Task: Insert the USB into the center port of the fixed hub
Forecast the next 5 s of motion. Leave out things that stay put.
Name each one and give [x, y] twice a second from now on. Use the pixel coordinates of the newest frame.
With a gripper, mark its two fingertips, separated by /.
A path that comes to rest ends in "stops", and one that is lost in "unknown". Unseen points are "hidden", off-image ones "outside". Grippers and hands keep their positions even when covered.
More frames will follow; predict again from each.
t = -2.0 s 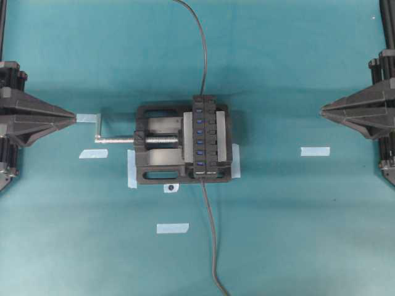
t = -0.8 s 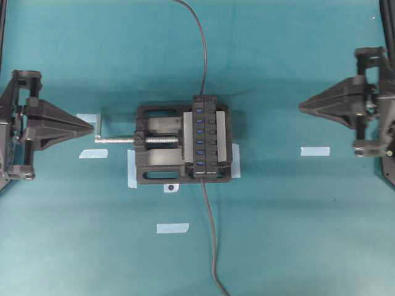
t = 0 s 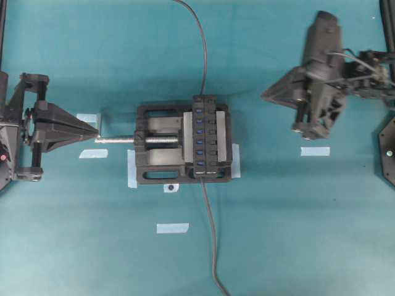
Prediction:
robot's left gripper: [104, 133]/[103, 135] [103, 134]/[103, 136] [103, 134]/[102, 136] [103, 134]/[102, 136] [101, 134]/[101, 136] [100, 133]/[100, 135] [100, 133]/[100, 135] [100, 133]/[100, 135] [100, 133]/[100, 135] [97, 132]/[97, 134] [95, 135]/[95, 137]
robot's right gripper: [263, 95]/[263, 95] [240, 95]/[240, 95] [228, 99]/[228, 99] [217, 98]/[217, 98] [214, 95]/[214, 95] [208, 104]/[211, 80] [201, 109]/[206, 78] [196, 108]/[201, 80] [197, 98]/[198, 92] [197, 99]/[197, 94] [198, 94]/[198, 90]

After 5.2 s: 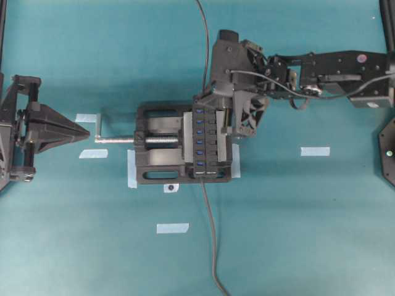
black USB plug with cable: [199, 99] [200, 111] [199, 121] [199, 128] [199, 128] [199, 129] [199, 129] [199, 129] [199, 129] [199, 129] hidden
robot's right gripper: [200, 98]/[201, 94] [199, 110]/[199, 106] [197, 122]/[197, 117] [197, 127]/[197, 123] [197, 128]/[197, 124] [198, 129]/[199, 125] [199, 130]/[199, 126] [201, 131]/[201, 127] [202, 132]/[202, 128] stops

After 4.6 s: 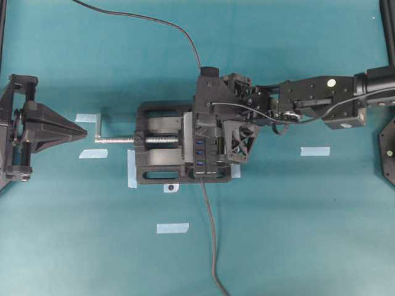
robot's right gripper: [203, 134]/[203, 130] [202, 134]/[202, 130] [203, 149]/[204, 123] [203, 151]/[204, 122] [204, 147]/[206, 117] [216, 142]/[217, 110] [234, 138]/[235, 105] [247, 134]/[249, 101] [261, 136]/[262, 102] [265, 137]/[265, 103] [265, 137]/[266, 103]

